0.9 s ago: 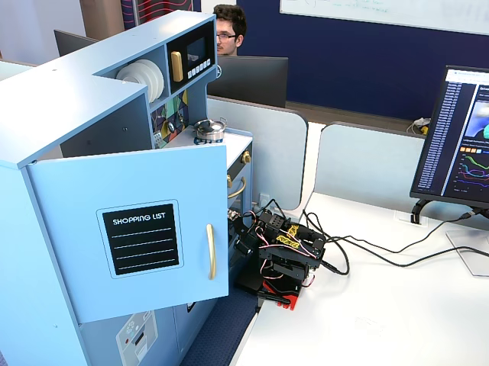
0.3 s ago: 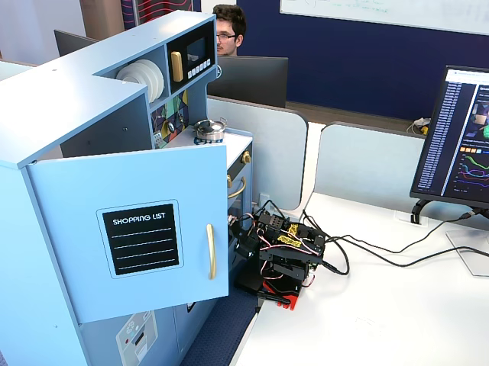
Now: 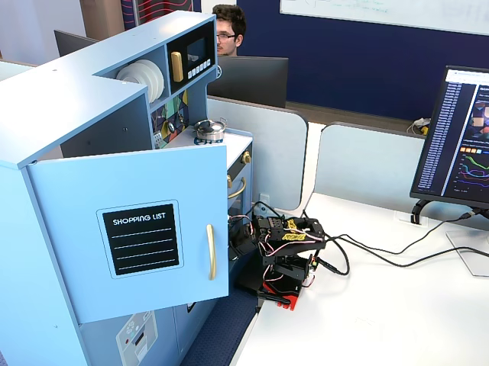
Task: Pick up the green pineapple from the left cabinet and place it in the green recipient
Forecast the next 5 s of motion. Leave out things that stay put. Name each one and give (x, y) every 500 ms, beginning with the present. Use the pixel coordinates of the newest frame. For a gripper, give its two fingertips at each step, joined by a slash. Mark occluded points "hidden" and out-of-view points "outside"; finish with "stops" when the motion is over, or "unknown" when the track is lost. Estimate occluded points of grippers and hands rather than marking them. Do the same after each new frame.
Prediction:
black robot gripper: (205, 264)/(206, 259) (189, 247)/(189, 239) (165, 242)/(164, 225) (148, 245)/(148, 226) (138, 246)/(137, 229) (136, 245)/(135, 233) (147, 227)/(148, 217) (162, 205)/(164, 195) (177, 183)/(181, 174) (169, 168)/(174, 158) (154, 156)/(160, 143)

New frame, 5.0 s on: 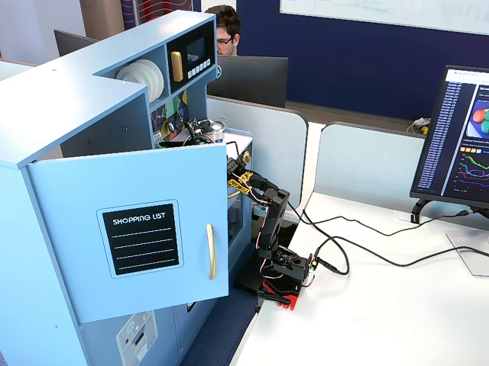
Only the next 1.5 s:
black robot gripper: (154, 156)/(160, 143) (172, 171)/(179, 159) (191, 198)/(196, 189) (202, 225)/(204, 221)

